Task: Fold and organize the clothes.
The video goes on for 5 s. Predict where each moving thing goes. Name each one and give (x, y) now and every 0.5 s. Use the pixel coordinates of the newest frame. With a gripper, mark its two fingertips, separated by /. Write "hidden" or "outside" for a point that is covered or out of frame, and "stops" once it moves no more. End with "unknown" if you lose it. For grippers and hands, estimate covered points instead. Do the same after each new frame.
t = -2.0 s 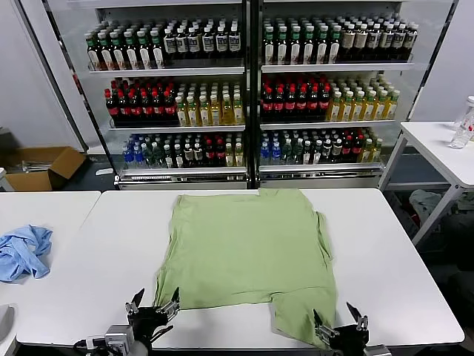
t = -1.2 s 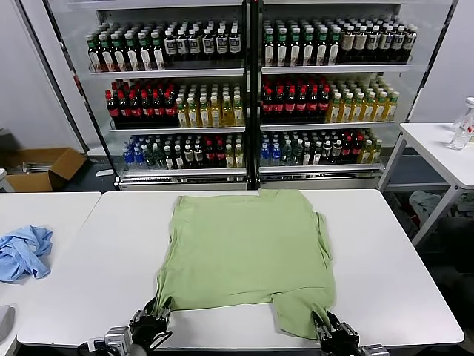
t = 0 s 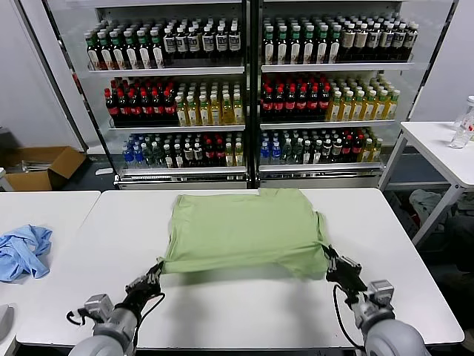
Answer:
green shirt: (248, 232) (247, 230) (247, 230) (247, 230) (247, 231) (249, 246) (248, 263) stops
robot's left gripper: (163, 257)/(164, 257) (162, 243)/(169, 242) (147, 253)/(171, 249) (161, 258)/(177, 257) (172, 259)/(174, 259) (162, 277)/(163, 276) (136, 294)/(148, 292) (124, 266)/(153, 264) (145, 234)/(172, 233) (159, 227)/(183, 227) (172, 227)/(182, 227)
robot's right gripper: (320, 239)/(318, 239) (319, 237)/(308, 240) (334, 250)/(308, 255) (326, 260)/(310, 262) (318, 264)/(316, 264) (328, 287)/(326, 287) (349, 284)/(332, 288) (340, 241)/(311, 246) (320, 214)/(295, 217) (311, 204)/(288, 205) (298, 210)/(286, 211)

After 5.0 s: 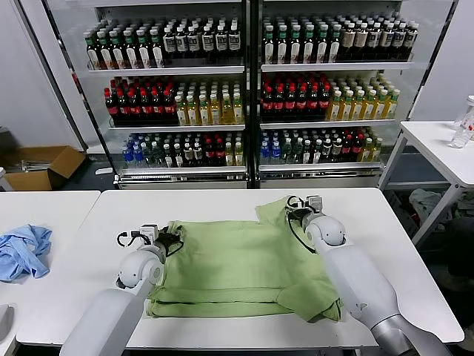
green shirt: (247, 266) (247, 266) (248, 264) (247, 276) (247, 282) (247, 283) (245, 283) (233, 281) (190, 276) (191, 273) (204, 274)
robot's left gripper: (172, 227)/(182, 227) (177, 222)/(178, 222) (170, 219)/(171, 219) (164, 240)/(166, 240) (160, 259)/(168, 259) (145, 272)/(172, 273) (156, 282)/(172, 281) (154, 283)/(156, 282) (78, 259)/(80, 258) (166, 242)/(167, 241) (225, 248)/(230, 246)
robot's right gripper: (298, 210)/(286, 211) (293, 203)/(291, 203) (305, 202)/(304, 202) (325, 235)/(323, 235) (334, 262)/(322, 264) (345, 261)/(316, 269) (350, 260)/(319, 268) (352, 254)/(321, 261) stops

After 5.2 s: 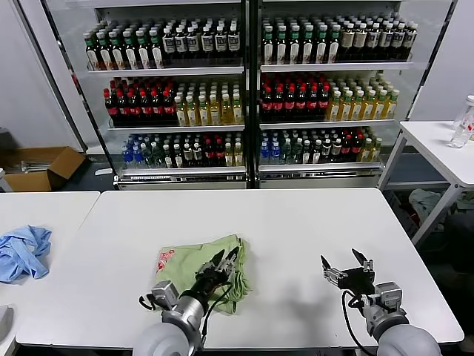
green shirt: (204, 275) (204, 275) (205, 275) (205, 275) (154, 270) (137, 261) (190, 251) (211, 251) (220, 253) (229, 249) (249, 244)
robot's left gripper: (225, 251)/(237, 248) (158, 260)/(185, 254) (161, 273)/(179, 267) (173, 270)/(176, 268) (135, 255)/(136, 254) (104, 224)/(106, 224) (221, 232)/(223, 231) (242, 224)/(258, 222) (168, 237)/(196, 231) (146, 242)/(175, 235) (145, 243)/(175, 237)
robot's right gripper: (352, 252)/(322, 258) (351, 252)/(321, 257) (352, 250)/(322, 255) (353, 250)/(322, 255) (350, 247)/(319, 252) (341, 240)/(311, 247) (345, 225)/(314, 233) (324, 228)/(295, 234) (272, 246)/(248, 249) (261, 245)/(252, 247) (299, 221)/(293, 223)

